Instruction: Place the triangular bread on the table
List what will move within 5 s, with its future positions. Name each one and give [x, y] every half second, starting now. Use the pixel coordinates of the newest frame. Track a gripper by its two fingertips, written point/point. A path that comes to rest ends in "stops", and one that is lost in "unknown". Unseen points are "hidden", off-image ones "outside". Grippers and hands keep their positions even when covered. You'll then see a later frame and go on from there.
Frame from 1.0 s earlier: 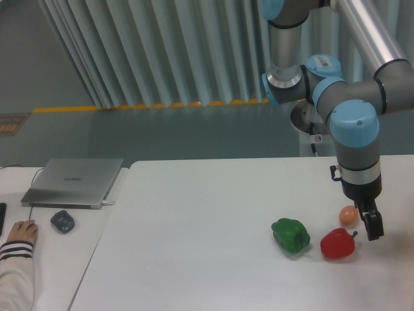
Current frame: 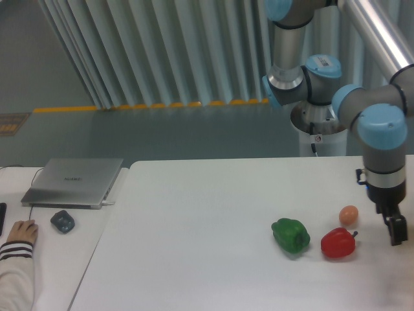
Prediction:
gripper: [399, 242]/[383, 213] outside outside outside outside outside outside outside outside outside outside

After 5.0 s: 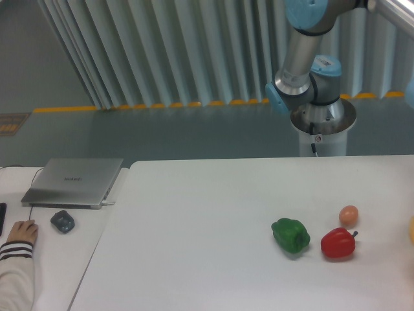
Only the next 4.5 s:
triangular bread: [413, 235] [386, 227] [349, 220] [329, 212] [325, 204] [313, 198] [305, 194] [315, 197] stops
red bell pepper: [338, 244] [338, 244] [330, 242] stops
gripper: outside [404, 221]/[398, 215] [345, 218]/[342, 211] [335, 210]/[332, 203] [339, 203]/[337, 196] [316, 196]/[315, 189] [315, 210]/[310, 180] [315, 210]/[310, 180] [338, 226]/[329, 198] unknown

